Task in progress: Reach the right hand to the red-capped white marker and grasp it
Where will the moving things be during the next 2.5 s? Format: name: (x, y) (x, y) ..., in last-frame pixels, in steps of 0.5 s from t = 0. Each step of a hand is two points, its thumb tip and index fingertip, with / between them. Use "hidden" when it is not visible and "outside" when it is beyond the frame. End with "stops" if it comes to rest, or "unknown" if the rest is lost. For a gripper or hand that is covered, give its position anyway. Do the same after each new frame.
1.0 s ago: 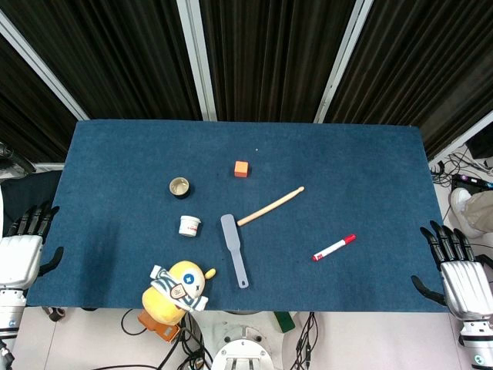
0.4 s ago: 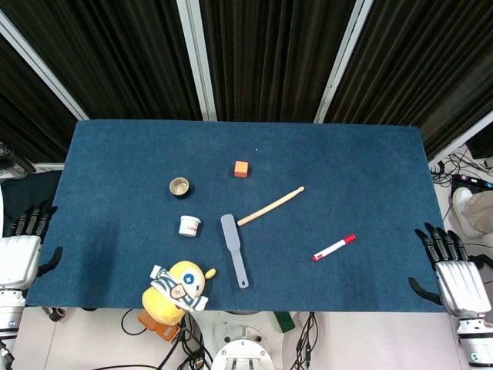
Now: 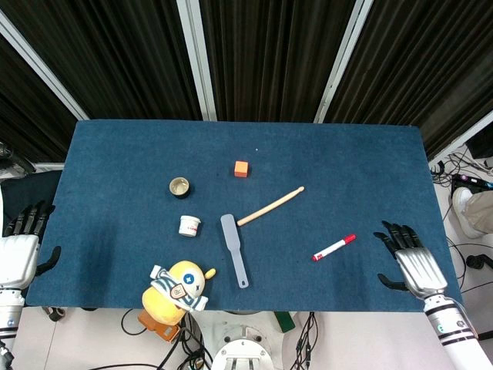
red-capped white marker: (334, 247) (334, 247) (334, 247) (334, 247) (333, 242) (331, 235)
right hand: (378, 274)/(374, 234) (345, 259)/(335, 232) (337, 255)/(331, 236) (337, 255)/(334, 240) (334, 249)/(331, 237) (332, 242)/(330, 230)

